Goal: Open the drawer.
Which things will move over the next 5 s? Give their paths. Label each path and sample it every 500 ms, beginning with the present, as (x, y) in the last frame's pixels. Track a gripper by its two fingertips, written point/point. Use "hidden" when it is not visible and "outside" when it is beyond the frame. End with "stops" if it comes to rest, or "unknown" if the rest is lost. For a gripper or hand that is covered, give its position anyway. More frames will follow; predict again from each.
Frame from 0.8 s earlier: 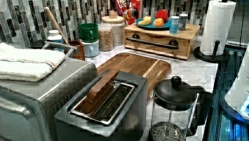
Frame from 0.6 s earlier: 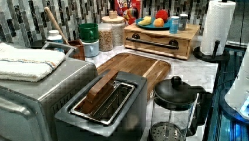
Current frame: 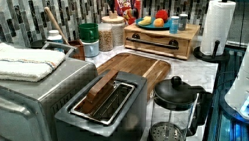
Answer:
black robot gripper: (113, 13)/(132, 11) (120, 16)/(134, 15) (130, 24)/(140, 19) (137, 28)/(145, 21) (135, 28)/(143, 21) (133, 31)/(140, 23) (142, 43)/(148, 34) (147, 54)/(153, 45) (148, 57)/(154, 48) (145, 56)/(154, 48) (141, 56)/(152, 49)

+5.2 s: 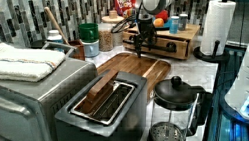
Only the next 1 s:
wooden drawer with black handle: (156, 45) (151, 48) (147, 52)
black robot gripper: (139, 58)/(150, 50) (132, 64)/(142, 56) (124, 70)/(135, 61)

